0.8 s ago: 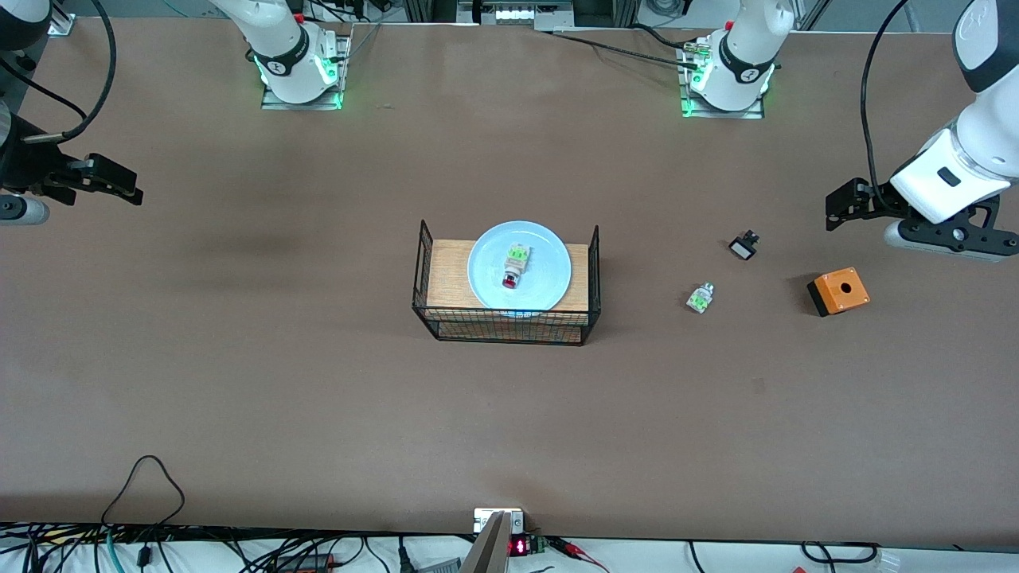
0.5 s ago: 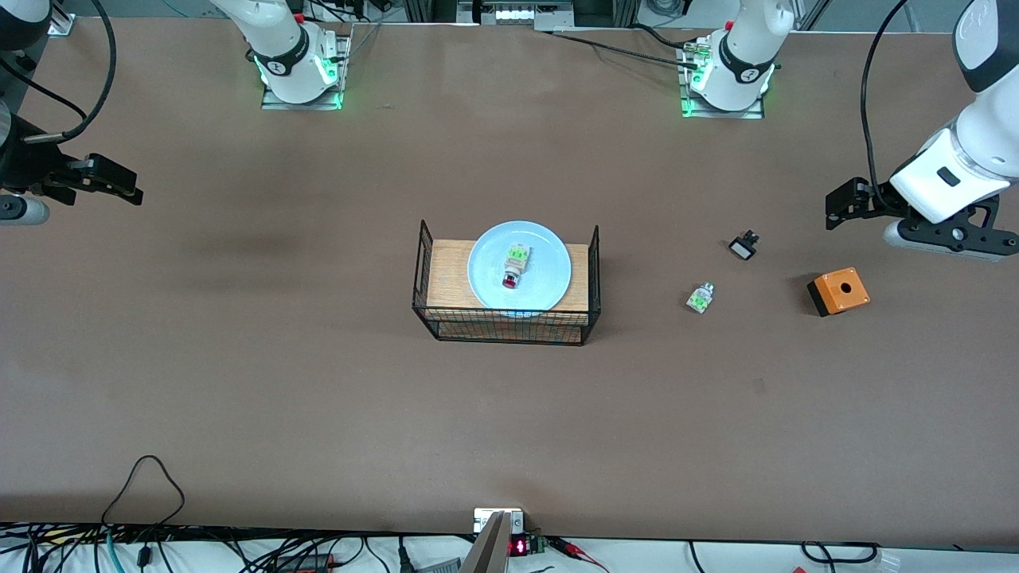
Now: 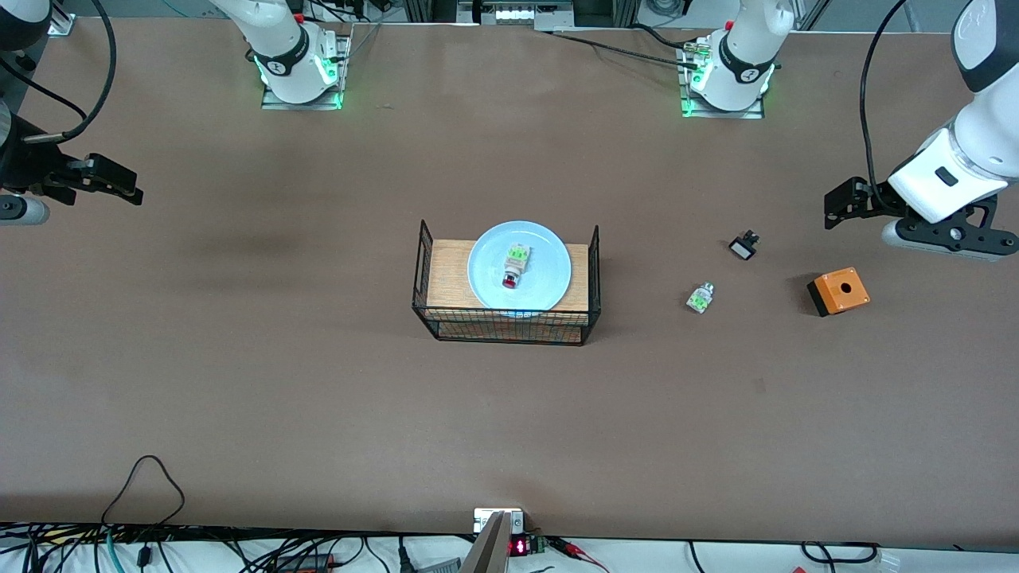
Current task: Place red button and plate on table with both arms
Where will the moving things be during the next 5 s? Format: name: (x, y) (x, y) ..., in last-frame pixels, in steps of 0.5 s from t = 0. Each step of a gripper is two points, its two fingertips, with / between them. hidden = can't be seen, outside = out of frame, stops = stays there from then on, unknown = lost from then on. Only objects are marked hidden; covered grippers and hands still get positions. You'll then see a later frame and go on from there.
red button with green and white body: (516, 266) (516, 266) (516, 266) hidden hidden hidden hidden hidden (782, 307) (786, 314) (779, 319)
robot's left gripper: (828, 225)/(890, 234) (819, 217)/(881, 229) (721, 207)/(781, 223) (578, 226)/(634, 237) (497, 263)/(548, 272) (490, 264)/(534, 272) (505, 267)/(525, 271) (572, 246)/(597, 247) (726, 295)/(751, 298) (788, 324)/(809, 329) (764, 327)/(782, 333)
robot's right gripper: (76, 199)/(138, 200) (76, 199)/(138, 199) (77, 200)/(139, 200) (78, 200)/(139, 200) (80, 202)/(141, 202) (83, 204)/(144, 204) (89, 204)/(150, 203) (189, 185)/(246, 189) (340, 171)/(393, 187) (427, 204)/(469, 231) (452, 229)/(489, 258)

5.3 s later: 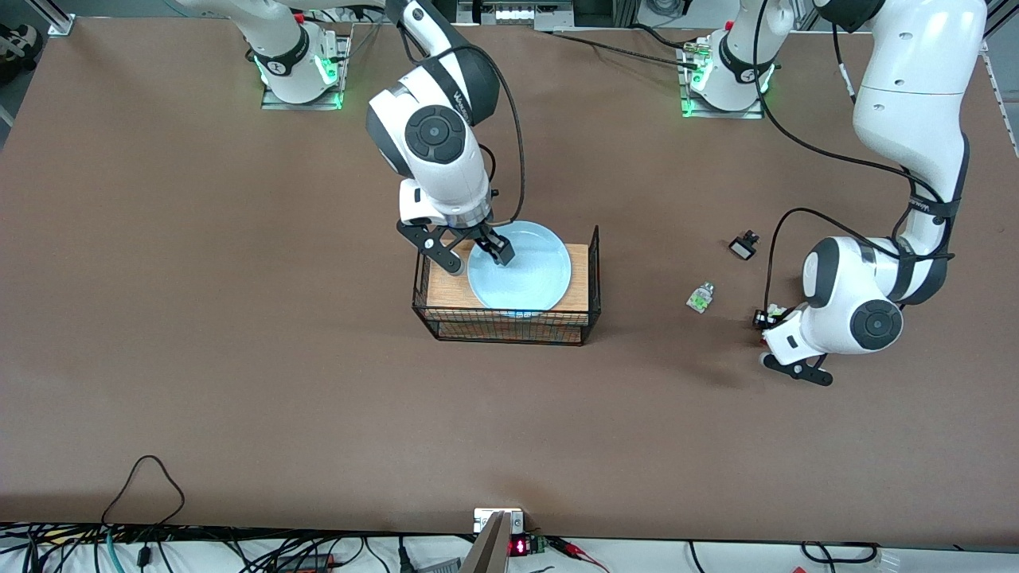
light blue plate: (519, 269) (520, 269) (522, 270) (523, 266) (503, 226) (369, 249) (269, 255) (251, 278) (277, 275) stops
robot's left gripper: (759, 326)/(777, 331) (759, 322)/(798, 335) (800, 293)/(854, 312) (835, 247)/(902, 259) (835, 232)/(899, 237) (837, 229)/(901, 235) (836, 221)/(899, 226) (836, 218)/(899, 223) stops
robot's right gripper: (462, 232)/(498, 260) (466, 241)/(493, 263) (480, 252)/(483, 255) (483, 241)/(485, 242) (460, 195)/(461, 196) (321, 228)/(323, 229) (210, 249)/(212, 249) (201, 280)/(203, 280) (232, 279)/(233, 278) (208, 283)/(236, 282) (193, 274)/(243, 273)

